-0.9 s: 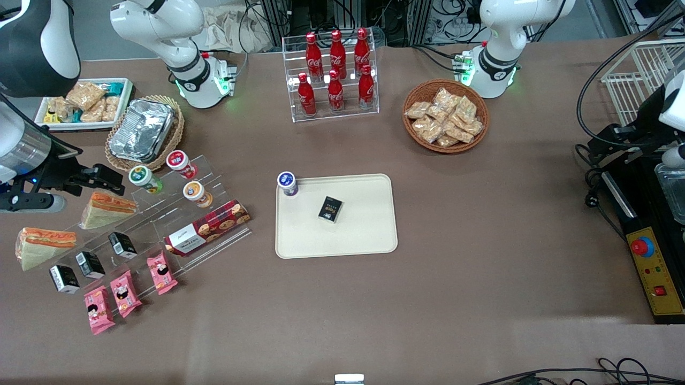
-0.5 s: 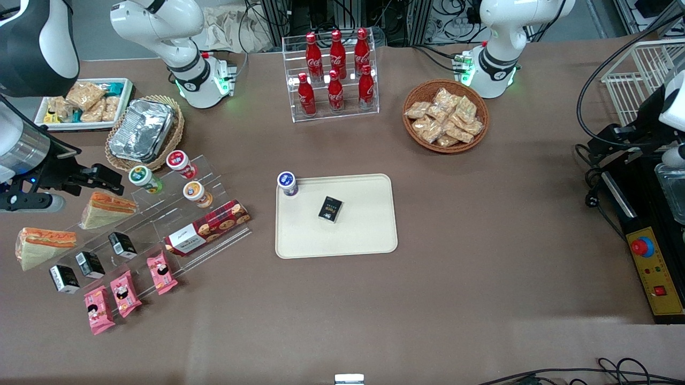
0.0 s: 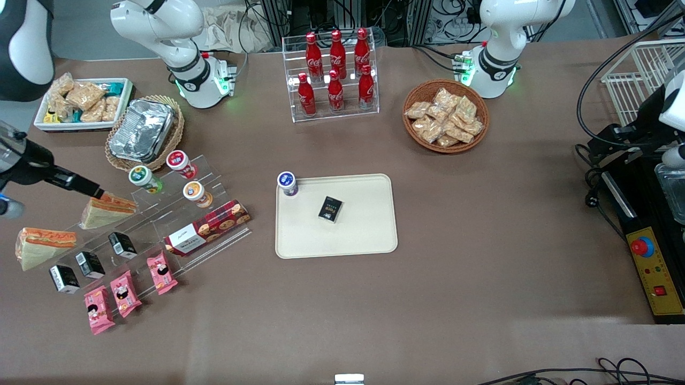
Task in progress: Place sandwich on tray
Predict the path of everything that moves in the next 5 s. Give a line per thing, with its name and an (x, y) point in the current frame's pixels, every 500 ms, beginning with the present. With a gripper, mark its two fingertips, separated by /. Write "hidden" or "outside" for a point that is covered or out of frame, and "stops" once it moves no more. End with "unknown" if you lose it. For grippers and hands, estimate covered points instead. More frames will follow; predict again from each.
wrapped triangular sandwich: (43, 246) (43, 246) (43, 246) (43, 246) (43, 246) (44, 246) (31, 252) (27, 253) (61, 243) (128, 227) (214, 217)
gripper: (68, 183)/(101, 195) (30, 178)/(46, 206) (11, 202)/(9, 235) (24, 217)/(22, 248) (34, 226)/(30, 257) (45, 233)/(41, 259) (37, 248)/(35, 258) (14, 251)/(15, 258) (60, 240)/(67, 242) (126, 224)/(135, 223) (202, 209)/(210, 205)

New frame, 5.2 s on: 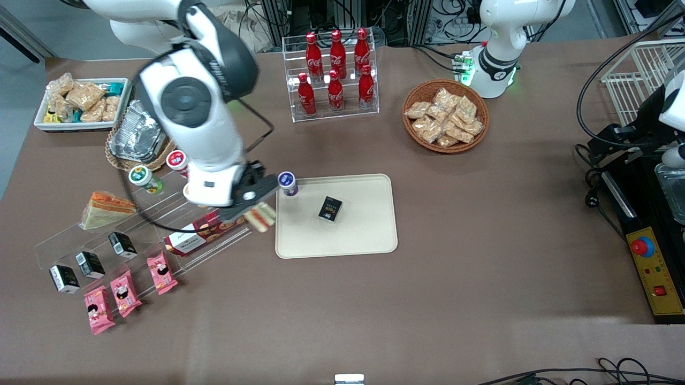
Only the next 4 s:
wrapped triangular sandwich: (255, 213) (283, 221) (311, 229) (338, 237) (335, 239) stops
gripper: (241, 201)/(248, 196) (304, 209)/(307, 202) (331, 236)/(332, 230) (333, 240)/(334, 234) (330, 249)/(330, 230) (316, 257)/(321, 229) (309, 254)/(319, 226) (258, 254)/(279, 226) (165, 230)/(202, 214)

